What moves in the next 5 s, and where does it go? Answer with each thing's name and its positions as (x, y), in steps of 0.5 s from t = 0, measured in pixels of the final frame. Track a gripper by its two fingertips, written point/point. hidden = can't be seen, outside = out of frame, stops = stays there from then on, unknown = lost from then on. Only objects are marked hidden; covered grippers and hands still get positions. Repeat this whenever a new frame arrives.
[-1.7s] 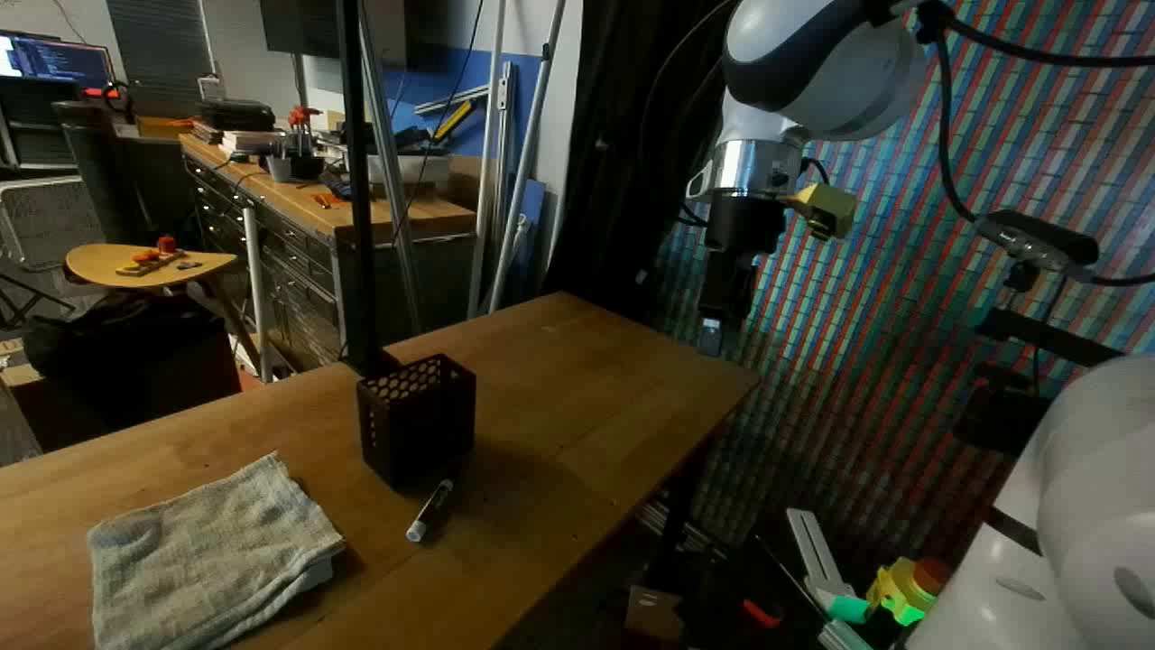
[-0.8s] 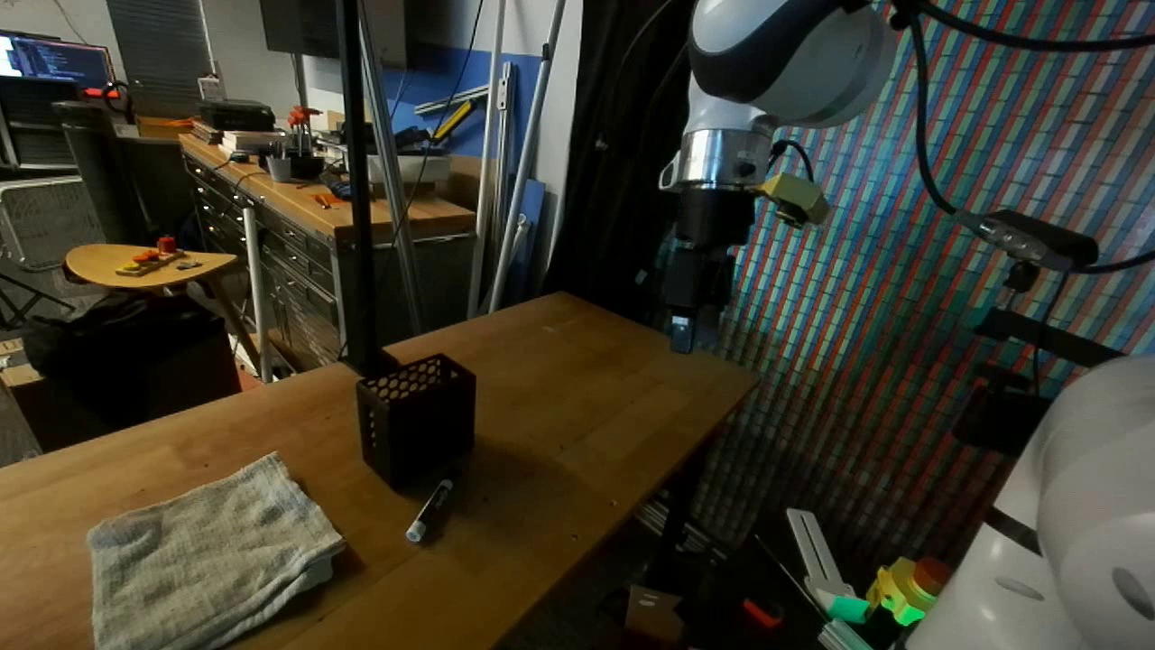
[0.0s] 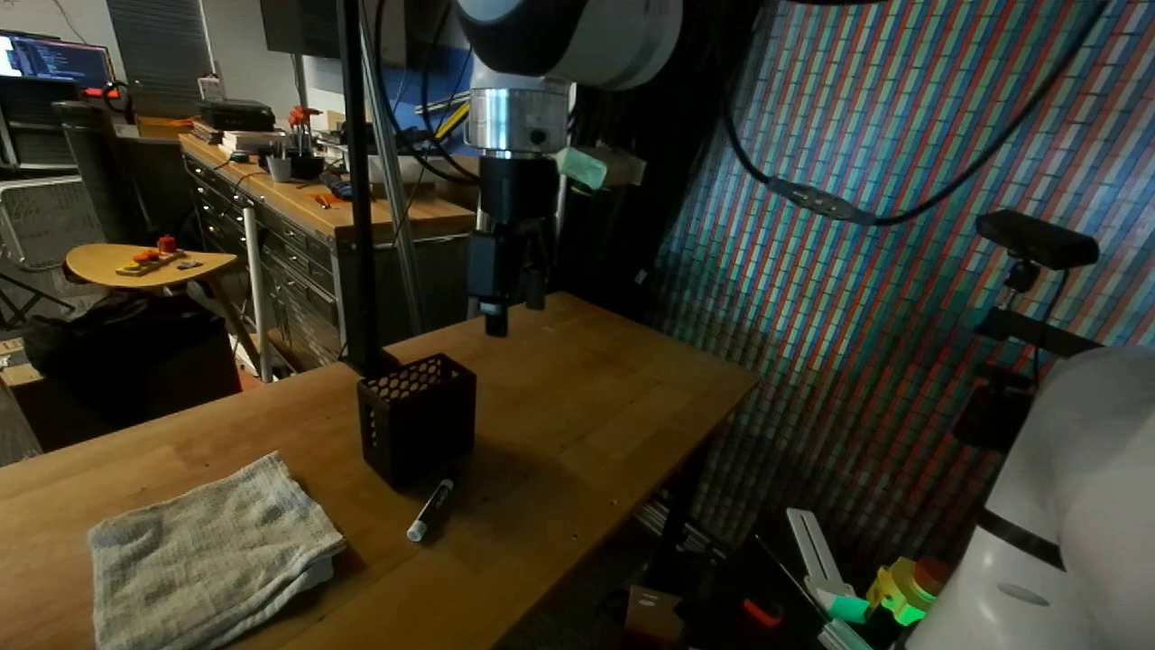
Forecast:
grey cloth towel: (204, 558) (204, 558) (204, 558) (204, 558) (204, 558) (204, 558) (202, 561) (196, 568) (204, 561) (230, 532) (256, 503)
gripper: (538, 308)/(504, 334) (421, 305)/(381, 335) (339, 319)/(295, 354) (285, 331)/(239, 372) (252, 406)/(205, 454) (239, 477)/(191, 531) (237, 524)/(186, 580) (215, 554)/(177, 594) (206, 560)/(200, 566) (234, 538)/(228, 544) (247, 490)/(242, 494)

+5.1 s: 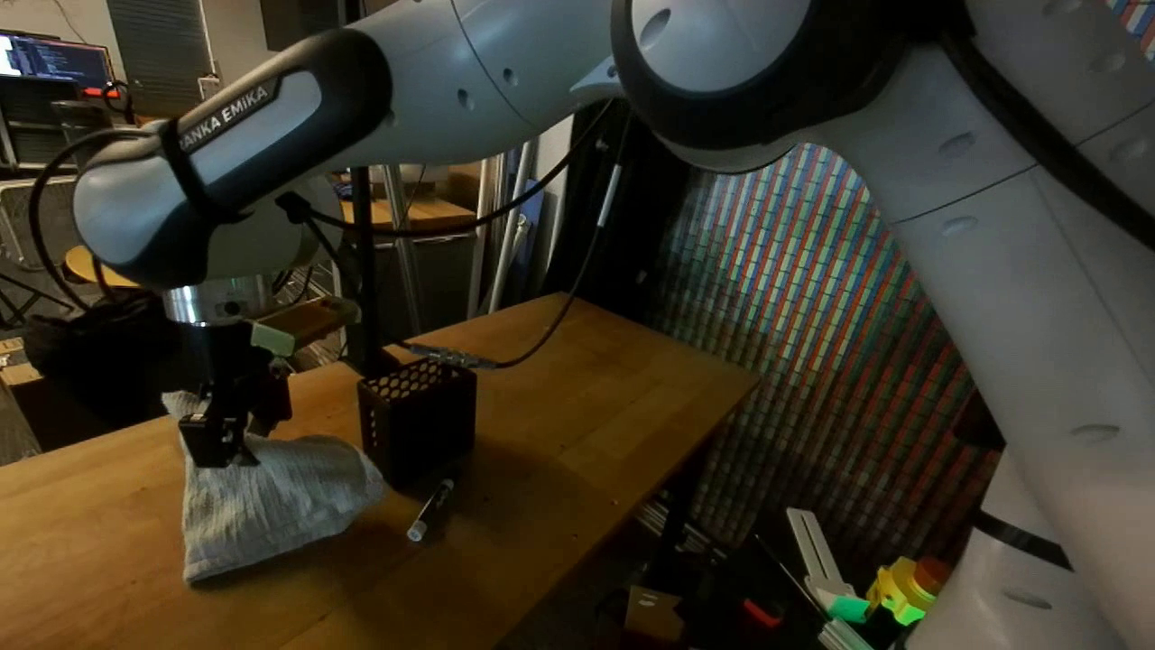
grey cloth towel: (263, 495) (312, 460) (361, 425) (407, 392) (416, 392) (412, 400) (404, 412) (403, 419) (411, 419) stops
black perforated box: (417, 421) (417, 421) (417, 421) (417, 421) (417, 421) (416, 423) (411, 432) (410, 440) (417, 445) stops
gripper: (256, 470)/(251, 474) (306, 378)/(300, 380) (348, 334)/(341, 335) (405, 354)/(400, 356) (426, 358)/(421, 360) (432, 386)/(427, 388) (412, 414)/(407, 416) (409, 421)/(405, 423) (426, 419)/(405, 429) (431, 396)/(416, 406) (436, 380)/(425, 389)

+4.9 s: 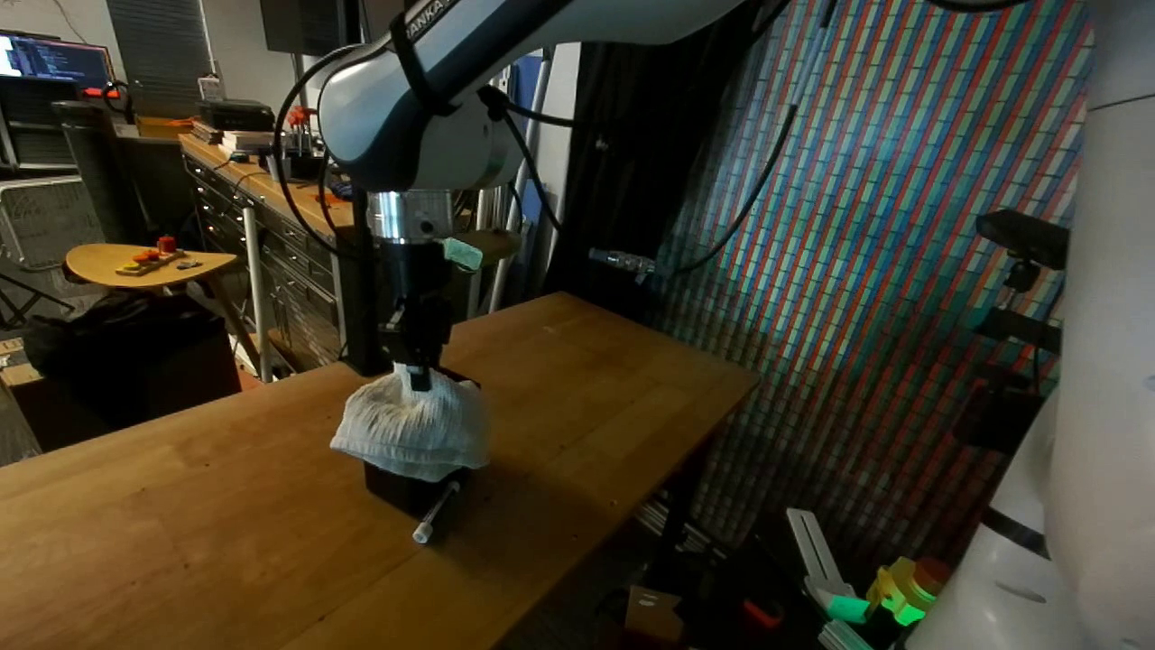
marker pen: (439, 509) (439, 509) (439, 509) (439, 509) (439, 509) (439, 509) (441, 511) (446, 512) (458, 516) (479, 519) (481, 519)
gripper: (432, 382)/(424, 389) (461, 375)/(436, 399) (475, 353)/(452, 378) (457, 324)/(450, 331) (433, 321)/(429, 324) (422, 371)/(418, 374) (419, 416)/(415, 419) (423, 438)/(419, 441) (419, 490)/(415, 493) (421, 484)/(417, 487) (418, 415)/(414, 418)

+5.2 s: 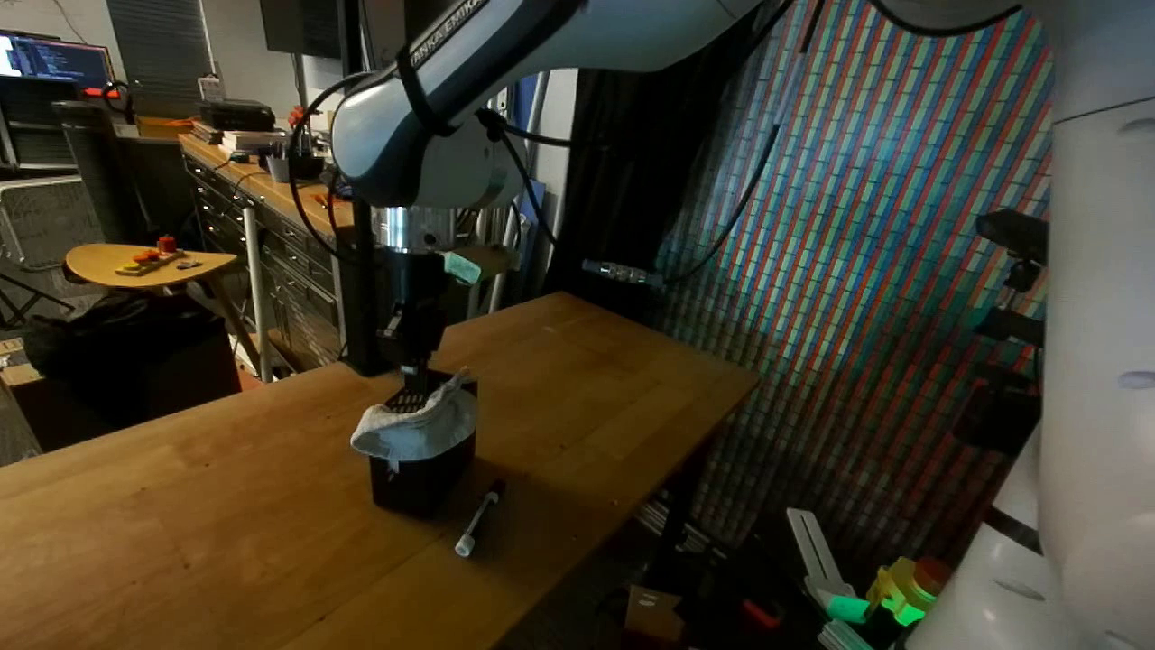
gripper: (420, 386)/(416, 389) (438, 375)/(435, 377) (420, 392)/(417, 396) (382, 408)/(380, 413) (375, 418)/(375, 424) (364, 426)/(366, 432) (384, 412)/(388, 427) (386, 405)/(392, 428) (389, 407)/(395, 427) (392, 406)/(397, 429) (397, 416)/(398, 422)

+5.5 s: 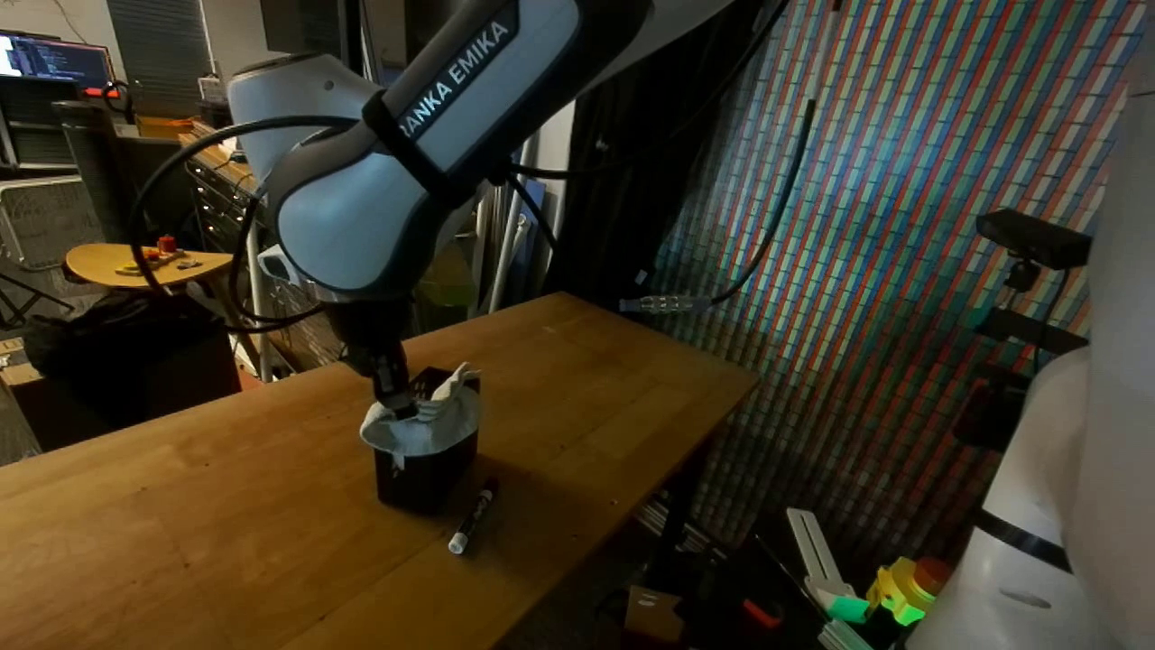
grey cloth towel: (422, 422) (437, 415) (437, 416) (440, 417) (442, 414) (443, 411) (443, 408) (436, 416) (428, 428) stops
gripper: (405, 407)/(407, 413) (432, 390)/(432, 396) (429, 406)/(428, 412) (438, 418)/(437, 424) (443, 419)/(442, 424) (440, 401)/(438, 405) (434, 414)/(432, 417) (428, 441)/(427, 444) (421, 471)/(419, 474) (418, 477)/(416, 480) (416, 465)/(413, 468)

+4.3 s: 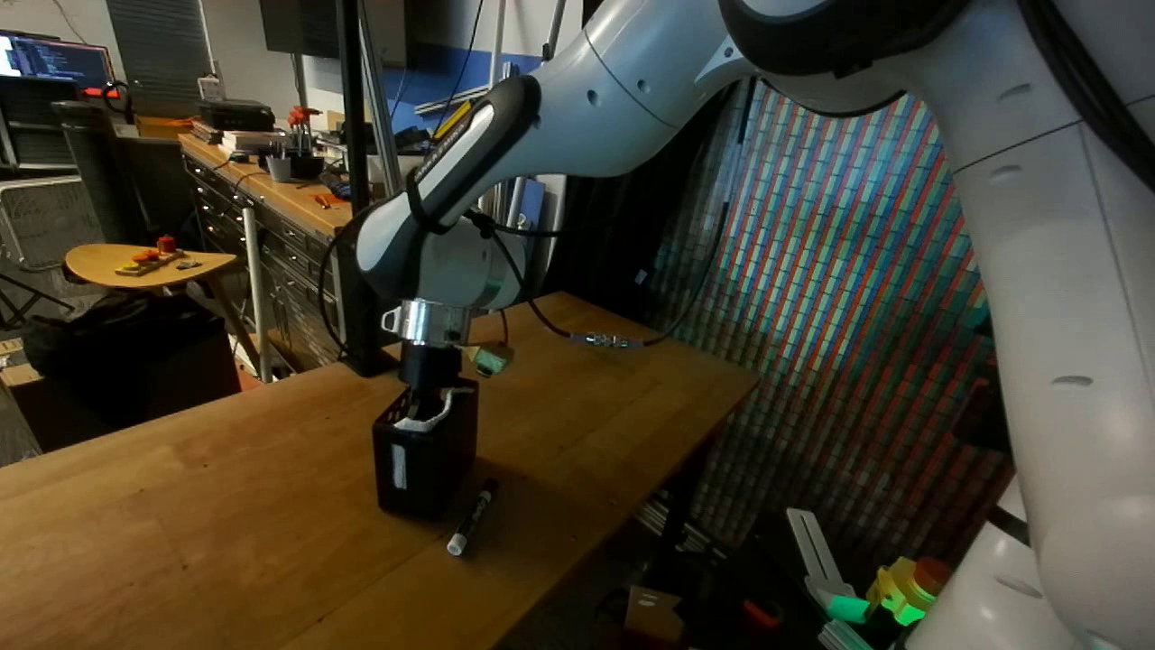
gripper: (418, 477)/(416, 480) (418, 473)/(416, 476) (410, 433)/(402, 444) (411, 406)/(406, 414) (418, 407)/(413, 418) (413, 402)/(410, 420) (395, 408)/(400, 430) (405, 421)/(413, 443) (420, 415)/(429, 435) (427, 425)/(435, 442) (429, 430)/(432, 436)

